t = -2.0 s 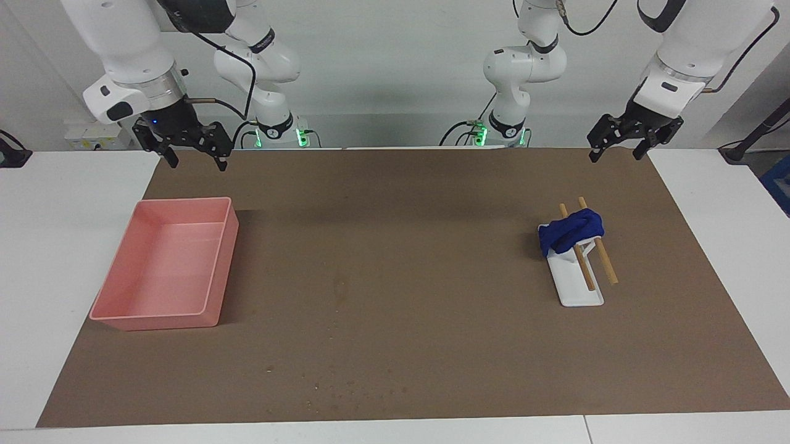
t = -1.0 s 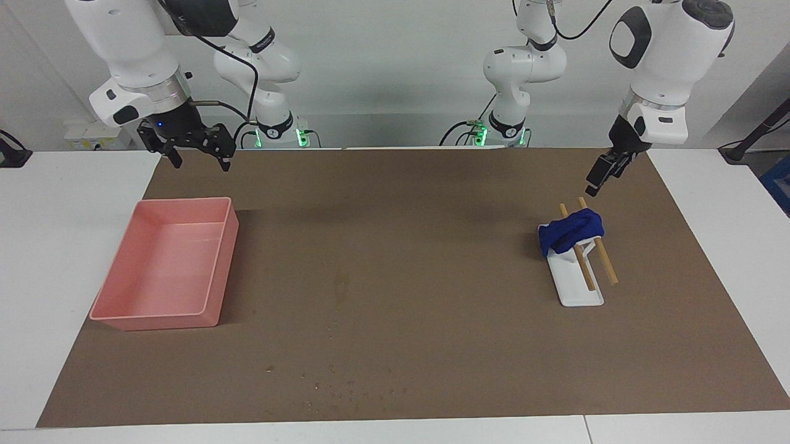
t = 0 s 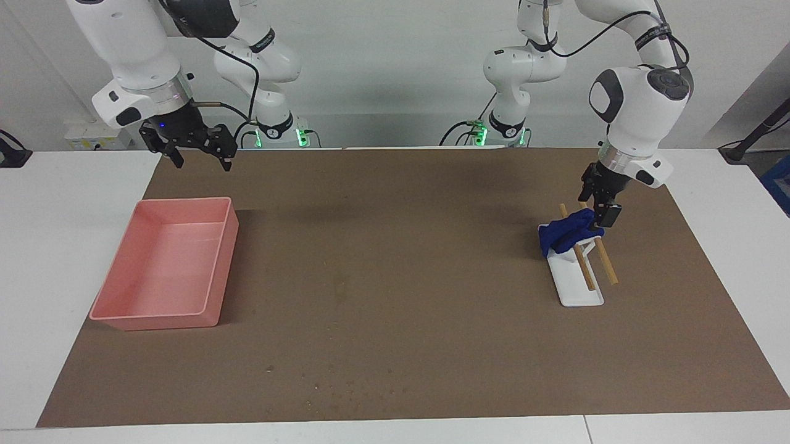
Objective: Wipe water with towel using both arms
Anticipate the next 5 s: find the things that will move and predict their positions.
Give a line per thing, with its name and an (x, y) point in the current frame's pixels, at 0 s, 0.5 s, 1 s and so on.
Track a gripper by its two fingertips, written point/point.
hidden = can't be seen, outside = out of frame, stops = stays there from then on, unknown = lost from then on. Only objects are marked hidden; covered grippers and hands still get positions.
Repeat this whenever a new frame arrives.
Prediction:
blue towel: (570, 231) (570, 231) (569, 232) (567, 237) (549, 227) (495, 212) (420, 188) (371, 160) (356, 147) stops
robot's left gripper: (593, 230)/(583, 202) (596, 243)/(585, 215) (589, 241)/(580, 218) (586, 239)/(584, 232) (571, 221)/(570, 216) (517, 207)/(516, 201) (446, 178)/(444, 172) (366, 138)/(365, 134) (354, 130)/(352, 126) (362, 136)/(360, 132) (362, 135)/(359, 132)
robot's right gripper: (183, 164)/(227, 168) (184, 164)/(228, 167) (184, 163)/(228, 167) (184, 163)/(228, 167) (185, 163)/(229, 166) (218, 162)/(258, 169) (292, 154)/(318, 167) (344, 152)/(360, 171) (346, 155)/(359, 175) (329, 141)/(347, 162) (342, 140)/(355, 161)

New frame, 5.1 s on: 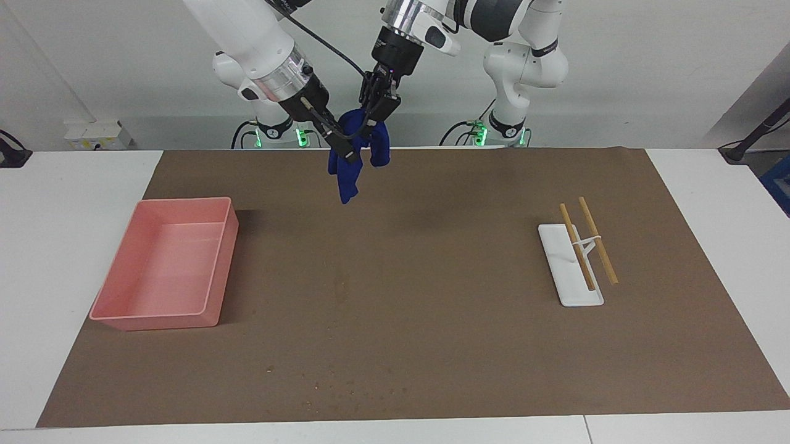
blue towel: (354, 150) (356, 155) (357, 170) (340, 220) (317, 314) (311, 382) (322, 386) (328, 361) (327, 324) (334, 288) (345, 262)
robot's left gripper: (362, 135)/(359, 132) (362, 136)/(360, 132) (418, 165)/(403, 148) (505, 194)/(487, 168) (549, 197)/(546, 171) (579, 183)/(601, 164) (607, 175)/(642, 164) (601, 170)/(640, 163) (595, 176)/(634, 169) (589, 178)/(628, 172) (580, 182)/(618, 176)
robot's right gripper: (344, 142)/(355, 160) (349, 152)/(352, 157) (345, 159)/(348, 164) (331, 214)/(334, 218) (309, 319)/(313, 322) (300, 394)/(306, 395) (320, 382)/(326, 382) (319, 353)/(325, 354) (313, 314)/(319, 314) (322, 274)/(328, 274) (344, 252)/(349, 252)

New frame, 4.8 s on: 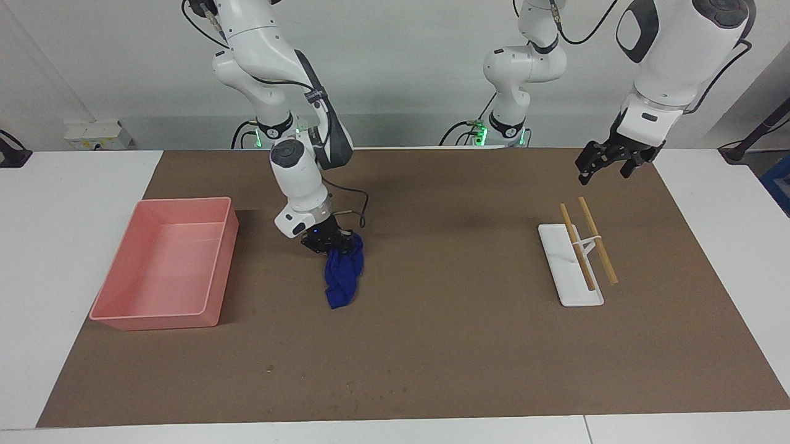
blue towel: (344, 269) (346, 254) (295, 240) (201, 226) (177, 223) (184, 243) stops
robot's right gripper: (333, 260)/(339, 260) (348, 243)/(354, 242) (292, 225)/(298, 225) (189, 216)/(196, 216) (162, 218)/(169, 218) (171, 245)/(177, 246) (157, 245)/(183, 245) (161, 218)/(203, 221) (187, 177)/(233, 182) (179, 167)/(225, 172) (173, 157)/(218, 164)

